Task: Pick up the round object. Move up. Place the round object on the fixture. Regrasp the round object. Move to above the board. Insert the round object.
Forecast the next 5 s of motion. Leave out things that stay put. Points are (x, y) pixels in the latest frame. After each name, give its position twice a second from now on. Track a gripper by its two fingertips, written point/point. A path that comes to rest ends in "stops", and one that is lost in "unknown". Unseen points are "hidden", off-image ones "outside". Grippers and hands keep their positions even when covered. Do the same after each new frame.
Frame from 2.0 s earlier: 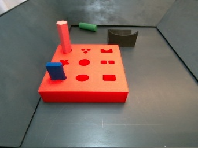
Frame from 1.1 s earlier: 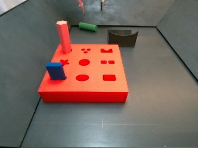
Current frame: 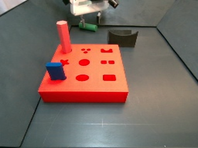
green cylinder: (88, 27) (87, 27) (87, 28) (87, 27) (87, 23) (87, 18) (87, 11) (86, 4) hidden hidden hidden
gripper: (98, 24)/(85, 27) (96, 30)/(84, 34) (92, 31)/(87, 33) (91, 31)/(86, 33) (92, 28)/(87, 30) (92, 21)/(87, 23) (92, 14)/(87, 16) (92, 7)/(86, 9) outside outside outside

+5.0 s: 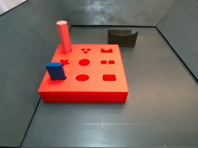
green cylinder: hidden hidden (123, 1) (123, 2) (123, 3) (123, 13) (122, 25) (122, 33) stops
gripper: outside outside (126, 3)/(117, 4) (131, 4)/(122, 5) (131, 4)/(122, 4) (129, 16)/(120, 16) (128, 32)/(119, 32) (133, 35)/(115, 34) (136, 21)/(116, 20) (140, 9)/(118, 7) (142, 2)/outside

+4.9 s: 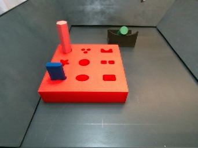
green cylinder: (122, 33) (122, 33) (122, 33) (122, 33) (122, 33) (122, 33) (122, 33) (122, 33) (123, 29) (127, 19) (131, 10)
gripper: (142, 2)/outside (142, 2)/outside (140, 1)/outside outside outside outside (134, 8)/(114, 8) (131, 23)/(113, 23) (130, 32)/(113, 33) (129, 27)/(121, 27) (136, 9)/(127, 10)

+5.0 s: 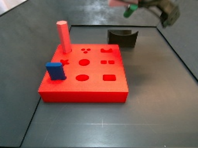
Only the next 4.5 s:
green cylinder: (131, 10) hidden hidden hidden hidden (99, 1) (95, 10) (90, 24) (87, 37) (83, 45)
gripper: (136, 9)/(127, 10) outside outside outside outside outside outside (100, 20)/(86, 19) (93, 39)/(80, 39) (92, 45)/(79, 45)

